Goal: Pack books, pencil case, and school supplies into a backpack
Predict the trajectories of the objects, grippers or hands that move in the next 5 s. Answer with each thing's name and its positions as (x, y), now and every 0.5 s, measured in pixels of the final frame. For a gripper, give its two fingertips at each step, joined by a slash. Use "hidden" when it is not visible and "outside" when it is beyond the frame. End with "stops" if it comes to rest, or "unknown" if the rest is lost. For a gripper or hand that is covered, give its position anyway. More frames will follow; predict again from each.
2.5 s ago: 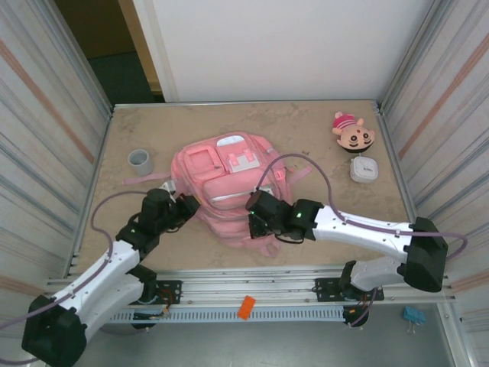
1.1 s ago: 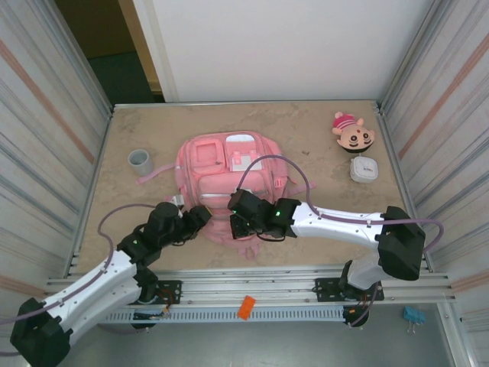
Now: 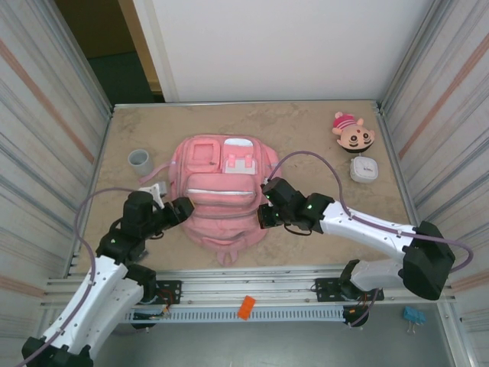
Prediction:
pink backpack: (224, 192) (224, 192) (224, 192) (224, 193) (224, 193) (224, 195) (223, 198) (221, 200) stops
robot's left gripper: (183, 207)/(193, 202) (213, 202)/(225, 217) (234, 206)/(241, 224) (236, 213)/(237, 214) (235, 215)/(235, 216) (235, 215)/(235, 215) (237, 220)/(237, 221) (235, 222)/(236, 222) (230, 221)/(232, 237) (222, 205)/(228, 229) (228, 216)/(228, 218)
robot's right gripper: (260, 217)/(260, 217) (258, 217)/(259, 217) (258, 218)/(258, 218) (256, 217)/(259, 216) (256, 217)/(256, 217) (265, 202)/(266, 202) (267, 199)/(267, 199) (267, 197)/(267, 197) (277, 184)/(284, 186) (276, 185)/(287, 183) (273, 192)/(283, 187)

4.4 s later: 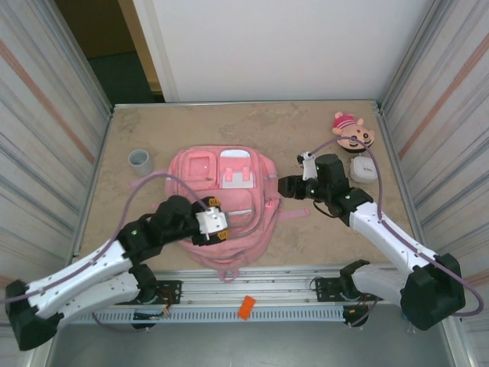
robot's left gripper: (221, 205)/(227, 229) (228, 215)/(229, 221) (221, 216)/(221, 217) (221, 216)/(222, 217) (221, 215)/(221, 216) (220, 214)/(221, 215) (221, 210)/(221, 211) (227, 212)/(228, 213) (228, 209)/(229, 210) (229, 212)/(230, 212) (229, 207)/(237, 215)
robot's right gripper: (277, 184)/(288, 182) (273, 190)/(284, 186) (256, 212)/(263, 199) (246, 212)/(249, 197) (246, 212)/(247, 207) (246, 212)/(247, 209) (245, 214)/(245, 213) (239, 221)/(240, 219) (238, 211)/(245, 208) (246, 195)/(248, 196) (244, 196)/(245, 197)

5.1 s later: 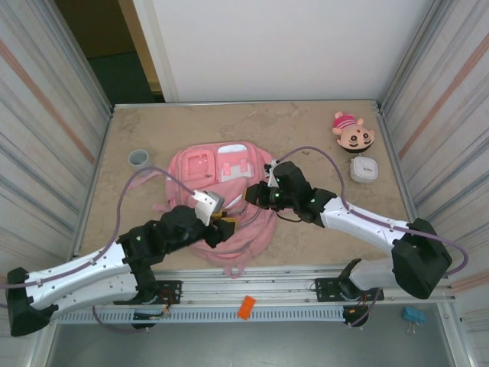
pink backpack: (222, 201) (221, 201) (221, 201) (223, 201) (228, 200) (233, 199) stops
robot's left gripper: (227, 212)/(236, 220) (227, 221)/(240, 222) (235, 216)/(247, 214) (243, 215)/(245, 215) (224, 214)/(224, 214) (215, 218)/(219, 216) (232, 230)/(242, 230) (231, 235)/(242, 236) (235, 232)/(244, 233) (242, 233)/(243, 233) (230, 231)/(230, 231)
robot's right gripper: (243, 196)/(244, 197) (241, 198)/(242, 198) (241, 198)/(242, 199) (242, 198)/(243, 199) (256, 190)/(257, 191) (255, 192)/(266, 195) (262, 196)/(275, 193) (261, 196)/(275, 191) (260, 195)/(272, 190) (261, 199)/(275, 192) (248, 223)/(255, 205)

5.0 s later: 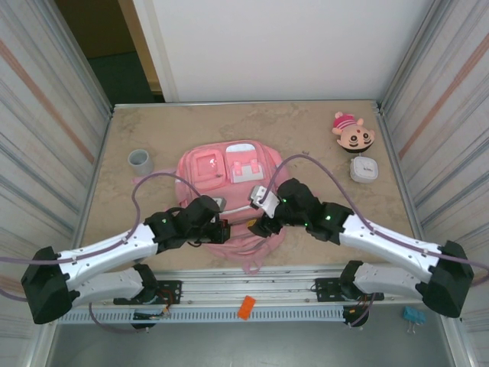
pink backpack: (233, 199) (233, 199) (233, 200) (245, 201) (249, 201) (249, 201) (252, 201) (256, 200) (258, 203) (259, 206) (253, 208)
robot's left gripper: (230, 231)/(230, 231) (228, 231)/(228, 231) (211, 221)/(211, 221) (198, 214)/(198, 214) (193, 220)/(205, 220) (201, 213)/(211, 215) (207, 211)/(207, 211) (207, 199)/(214, 201) (228, 189)/(241, 211) (241, 193)/(242, 194) (233, 191)/(234, 192)
robot's right gripper: (247, 223)/(255, 205) (238, 224)/(240, 214) (240, 211)/(240, 210) (248, 214)/(249, 210) (245, 214)/(245, 213) (247, 209)/(247, 208) (250, 204)/(250, 203) (256, 199)/(256, 198) (256, 201)/(256, 200) (257, 200)/(262, 187) (266, 204)/(282, 195)

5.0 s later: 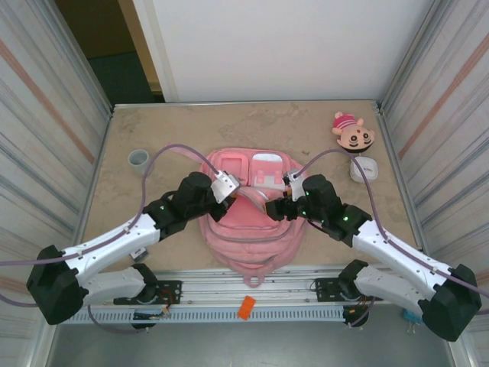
pink backpack: (253, 208) (242, 206) stops
small white card box: (137, 249) (137, 249) (137, 249) (137, 249) (137, 249) (137, 249) (144, 234) (149, 226) (150, 226) (150, 226) (164, 214)
robot's left gripper: (233, 191)/(234, 193) (220, 181)/(222, 182) (200, 179)/(219, 186) (146, 209)/(172, 198) (127, 242)/(149, 221) (118, 260)/(133, 234) (129, 239)/(146, 217) (138, 222)/(156, 202) (138, 234)/(156, 218) (144, 230)/(157, 219) (146, 219)/(157, 208)
robot's right gripper: (266, 204)/(282, 195) (271, 202)/(288, 195) (268, 200)/(284, 194) (251, 207)/(266, 197) (244, 213)/(258, 202) (245, 213)/(259, 202) (245, 213)/(259, 201) (244, 215)/(258, 203) (244, 215)/(258, 203) (245, 214)/(259, 202) (236, 218)/(249, 205)

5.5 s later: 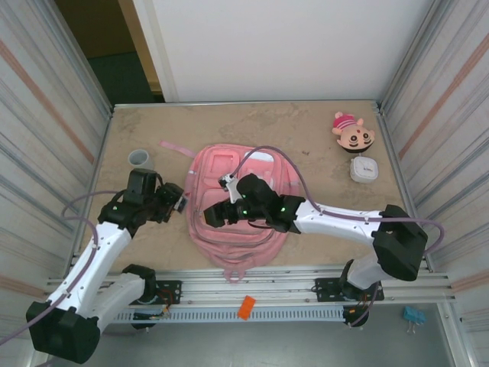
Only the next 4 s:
small white card box: (178, 202) (195, 196) (208, 194) (229, 188) (252, 188) (275, 188) (290, 190) (291, 201) (288, 212)
robot's left gripper: (174, 205)/(180, 193) (196, 200)/(201, 187) (203, 201)/(209, 185) (184, 193)/(200, 180) (194, 182)/(211, 196) (229, 205)/(232, 233) (232, 200)/(234, 210) (237, 184)/(238, 184) (241, 179)/(242, 180)
robot's right gripper: (203, 215)/(217, 208) (200, 209)/(211, 205) (209, 200)/(211, 199) (245, 192)/(247, 191) (290, 190)/(292, 191) (292, 194)/(294, 195) (293, 196)/(295, 196) (297, 207)/(299, 207) (293, 226)/(294, 227)

